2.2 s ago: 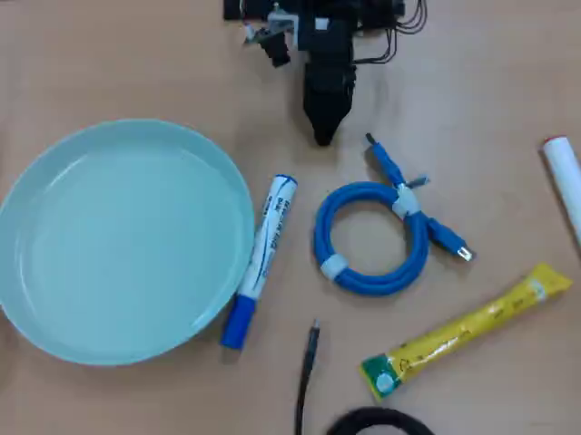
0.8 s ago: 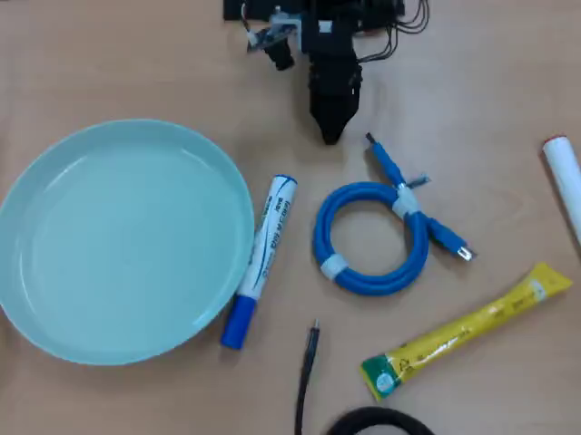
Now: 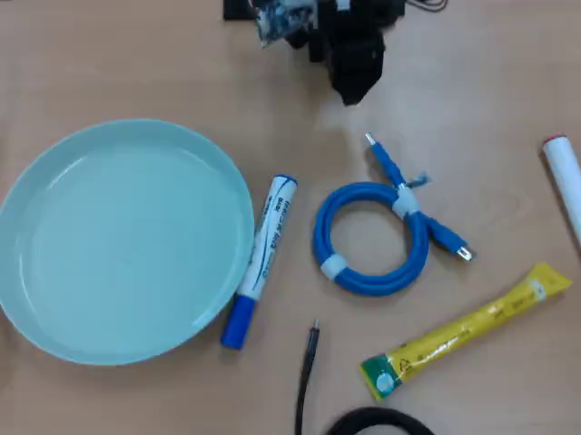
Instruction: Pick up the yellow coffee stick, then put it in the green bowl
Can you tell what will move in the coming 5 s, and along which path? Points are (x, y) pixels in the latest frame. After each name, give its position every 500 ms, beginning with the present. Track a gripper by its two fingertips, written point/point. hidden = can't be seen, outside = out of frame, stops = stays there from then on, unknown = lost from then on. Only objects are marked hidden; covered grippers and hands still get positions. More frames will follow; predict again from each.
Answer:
yellow coffee stick: (465, 330) (465, 330) (465, 330) (465, 330) (465, 330) (465, 330) (465, 330) (465, 330) (464, 329) (463, 328) (461, 306)
gripper: (352, 105)/(351, 102) (395, 105)/(393, 102) (442, 183)/(428, 169) (487, 265)/(465, 245) (516, 310)/(489, 288) (542, 323)/(505, 295) (549, 337)/(508, 307) (551, 343)/(509, 313) (530, 332)/(508, 316) (512, 320)/(509, 318) (503, 310)/(501, 308)

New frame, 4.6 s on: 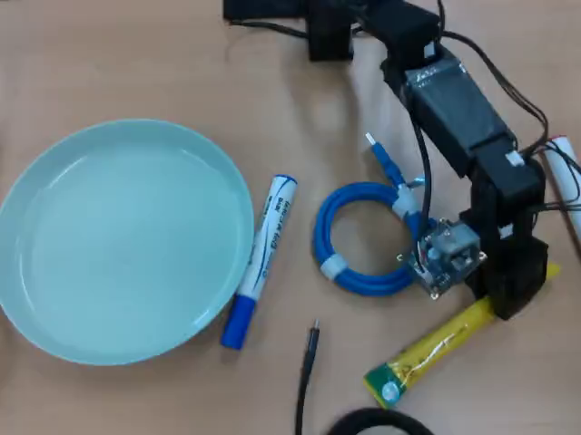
yellow coffee stick: (463, 327) (461, 301) (459, 275) (441, 240) (365, 184) (302, 178) (224, 163) (179, 148) (143, 157) (128, 182) (132, 200)
gripper: (511, 320)/(508, 318) (501, 307)/(499, 305) (511, 279)/(508, 277) (504, 235)/(502, 233) (419, 181)/(417, 179) (341, 194)/(341, 192) (249, 187)/(250, 185) (207, 176)/(208, 174) (157, 170)/(159, 169) (140, 213)/(142, 212) (139, 231)/(141, 230)

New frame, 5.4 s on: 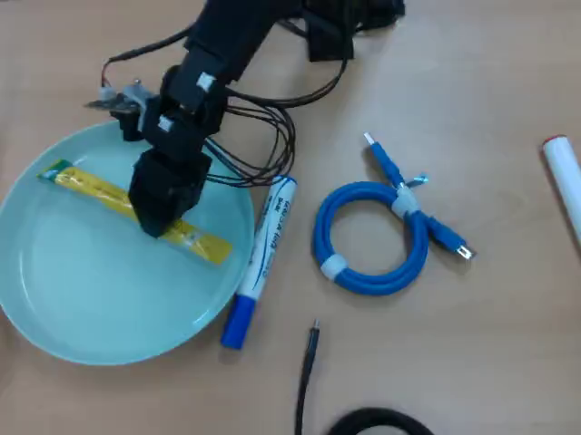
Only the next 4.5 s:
yellow coffee stick: (137, 210) (144, 220) stops
gripper: (154, 235)/(156, 234) (155, 243)/(166, 236) (132, 249)/(169, 231) (143, 235)/(181, 217) (204, 229)/(235, 213) (278, 210)/(298, 197) (310, 159)/(324, 143) (319, 153)/(327, 143) (326, 150)/(329, 134) (330, 150)/(332, 132)

